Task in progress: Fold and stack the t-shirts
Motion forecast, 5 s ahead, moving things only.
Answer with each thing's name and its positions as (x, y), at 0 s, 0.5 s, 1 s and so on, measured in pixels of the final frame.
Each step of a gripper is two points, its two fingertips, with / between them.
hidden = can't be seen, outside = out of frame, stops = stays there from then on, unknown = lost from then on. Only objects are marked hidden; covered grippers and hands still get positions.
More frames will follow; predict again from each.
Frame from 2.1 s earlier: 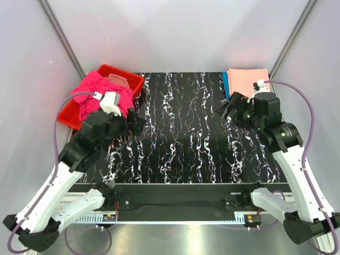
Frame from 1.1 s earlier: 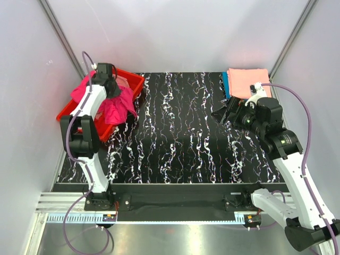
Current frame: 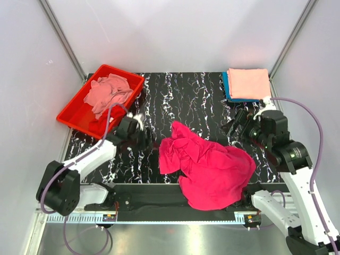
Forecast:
magenta t-shirt: (208, 168) (207, 168) (207, 165) (202, 142) (181, 92) (181, 105) (181, 117) (183, 135) (182, 145) (183, 146) (192, 151)
left gripper: (156, 148)/(151, 130) (162, 153)/(159, 135) (166, 154)/(165, 137) (157, 119)/(156, 115) (125, 84)/(123, 80) (135, 102)/(133, 97) (145, 119)/(143, 115) (159, 164)/(158, 152) (154, 180)/(153, 162) (149, 165)/(146, 147) (150, 158)/(145, 139)
right gripper: (221, 127)/(231, 136) (215, 135)/(224, 141) (211, 135)/(218, 140) (221, 93)/(224, 96) (241, 72)/(243, 76) (229, 86)/(231, 91) (216, 102)/(219, 105) (217, 128)/(224, 133) (213, 128)/(222, 135) (207, 113)/(213, 118) (222, 128)/(226, 130)

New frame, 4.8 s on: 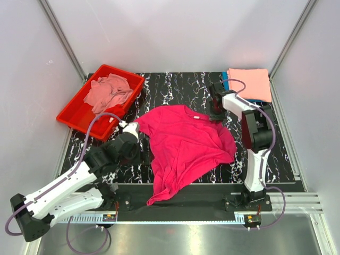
magenta t-shirt: (184, 146) (199, 155) stops
left gripper: (151, 163)/(147, 144) (149, 151)/(142, 131) (147, 137)/(137, 120) (143, 139)/(133, 122) (150, 139)/(141, 121) (165, 132)/(157, 114) (171, 131)/(165, 109) (170, 127)/(166, 109) (167, 125)/(165, 121) (162, 130)/(161, 124) (171, 127)/(167, 111)
right gripper: (211, 120)/(216, 122) (223, 132)/(228, 135) (182, 114)/(192, 117) (166, 120)/(176, 121) (169, 120)/(179, 120) (180, 109)/(190, 107) (178, 112)/(188, 108) (177, 111)/(186, 108) (180, 111)/(184, 109) (199, 113)/(203, 112) (189, 106)/(199, 105)

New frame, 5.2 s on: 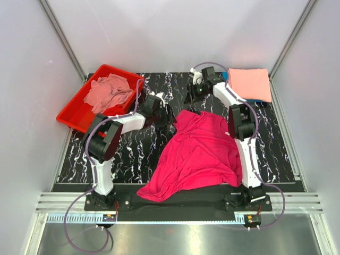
magenta t-shirt: (200, 156) (200, 156) (200, 156) (200, 156) (202, 152) (206, 142) (207, 137) (206, 138) (206, 138) (205, 137) (201, 122)
left gripper: (174, 126)/(170, 106) (173, 125)/(169, 110) (169, 124)/(167, 118) (166, 122)/(164, 110) (158, 144)/(157, 126) (152, 164)/(152, 145) (146, 155)/(147, 135) (141, 146)/(144, 132) (141, 147)/(145, 139) (141, 144)/(143, 141) (131, 99)/(132, 94)
right gripper: (185, 103)/(198, 102) (184, 109)/(198, 113) (186, 110)/(195, 112) (191, 107)/(195, 108) (196, 92)/(199, 94) (200, 79)/(204, 81) (201, 80)/(205, 82) (201, 84)/(205, 85) (200, 84)/(204, 86) (201, 83)/(205, 84) (219, 63)/(222, 67)

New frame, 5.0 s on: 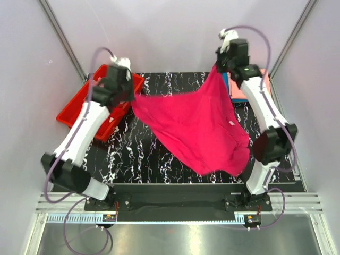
magenta t-shirt: (201, 124) (207, 95) (197, 101) (188, 105) (189, 91) (191, 98) (193, 121) (194, 162) (177, 157) (176, 132) (177, 125)
left gripper: (132, 100)/(134, 96) (107, 82)/(108, 78) (96, 69)/(97, 65) (95, 61)/(95, 56) (106, 53)/(106, 49) (90, 61)/(89, 56) (64, 77)/(61, 72) (108, 87)/(110, 83) (131, 105)/(134, 102) (128, 86)/(131, 82) (127, 84)/(129, 80)
right gripper: (216, 64)/(218, 69) (271, 41)/(271, 45) (283, 40)/(282, 45) (274, 40)/(273, 44) (263, 23)/(262, 28) (288, 44)/(286, 49) (326, 83)/(324, 87) (264, 71)/(265, 76) (217, 95)/(221, 98) (216, 71)/(218, 74) (217, 69)/(220, 73)

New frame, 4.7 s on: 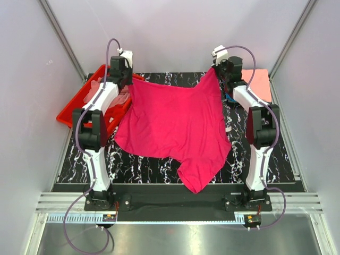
magenta t-shirt: (177, 125) (178, 124) (189, 116) (201, 107) (189, 125) (177, 142) (172, 150) stops
left gripper: (130, 84)/(132, 80) (125, 83)/(128, 80) (118, 79)/(120, 75) (110, 75)/(112, 71) (110, 95)/(113, 92) (110, 116)/(114, 114) (110, 125)/(114, 123) (112, 123)/(116, 122) (114, 123)/(118, 121) stops
right gripper: (214, 66)/(216, 70) (224, 70)/(226, 74) (264, 69)/(264, 74) (304, 69)/(303, 73) (262, 80)/(262, 84) (217, 92)/(220, 94) (192, 94)/(203, 96) (211, 115)/(220, 117) (212, 120)/(222, 119) (210, 118)/(221, 118) (211, 126)/(221, 127)

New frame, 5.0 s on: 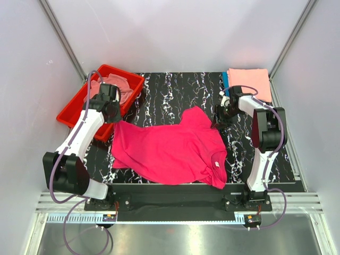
magenta t-shirt: (172, 150) (172, 148) (176, 133) (182, 93) (189, 90) (191, 97) (195, 92) (199, 85) (198, 127) (194, 137) (191, 124)
left gripper: (116, 123)/(120, 121) (116, 120)/(120, 118) (113, 108)/(117, 104) (99, 71)/(98, 66) (88, 59)/(87, 54) (95, 54)/(94, 50) (99, 55)/(98, 51) (97, 65)/(97, 61) (111, 85)/(111, 81) (126, 92)/(129, 89) (135, 89)/(139, 86)
right gripper: (211, 126)/(221, 128) (217, 123)/(220, 125) (230, 101)/(233, 104) (264, 55)/(264, 60) (285, 49)/(285, 54) (285, 44)/(284, 49) (287, 42)/(286, 47) (293, 51)/(292, 56) (276, 70)/(276, 74) (250, 84)/(252, 89) (234, 85)/(237, 90)

